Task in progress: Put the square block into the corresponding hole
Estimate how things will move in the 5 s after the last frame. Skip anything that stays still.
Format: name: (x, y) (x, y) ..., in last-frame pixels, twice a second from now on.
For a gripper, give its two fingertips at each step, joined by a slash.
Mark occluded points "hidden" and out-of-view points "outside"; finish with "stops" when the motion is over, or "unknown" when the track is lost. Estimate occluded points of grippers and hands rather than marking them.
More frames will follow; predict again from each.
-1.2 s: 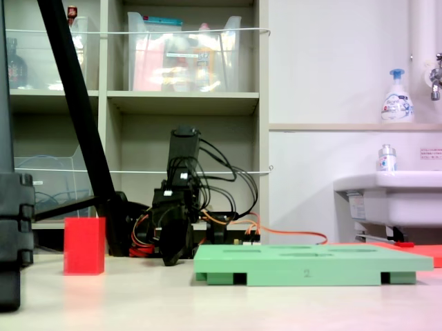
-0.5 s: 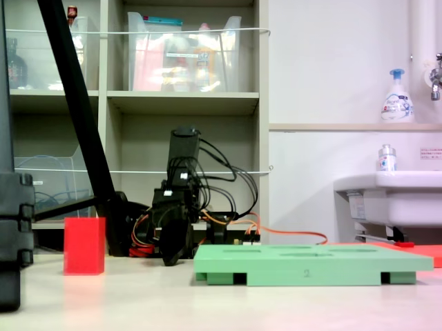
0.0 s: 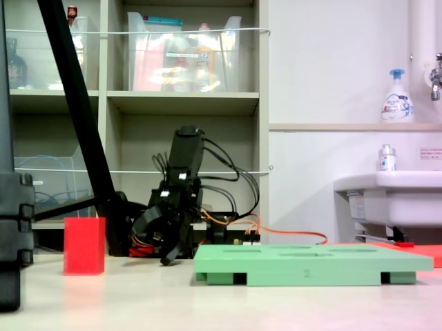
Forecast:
red square block: (84, 246) (84, 246) (84, 246) (84, 246) (84, 246) (85, 246) (92, 241) (110, 225) (129, 208) (160, 193) (228, 194)
gripper: (164, 293)/(170, 273) (162, 254)/(173, 250) (151, 212)/(165, 197) (135, 208)/(145, 198) (130, 225)/(132, 228) (127, 233)/(126, 239) (122, 250)/(120, 252) (123, 252)/(122, 255) (133, 229)/(134, 232) (164, 203)/(184, 201) (206, 204)/(239, 202)

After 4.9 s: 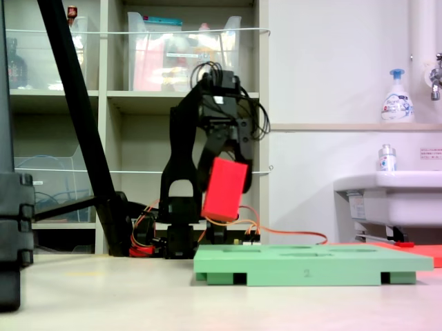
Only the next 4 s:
red square block: (225, 190) (238, 210) (242, 221) (247, 231) (246, 241) (243, 246) stops
gripper: (201, 201)/(234, 198) (209, 213)/(244, 213) (213, 221)/(248, 222) (219, 231)/(255, 233) (205, 237)/(254, 243) (187, 185)/(246, 175) (183, 153)/(198, 117) (181, 267)/(183, 231) (182, 293)/(183, 270)

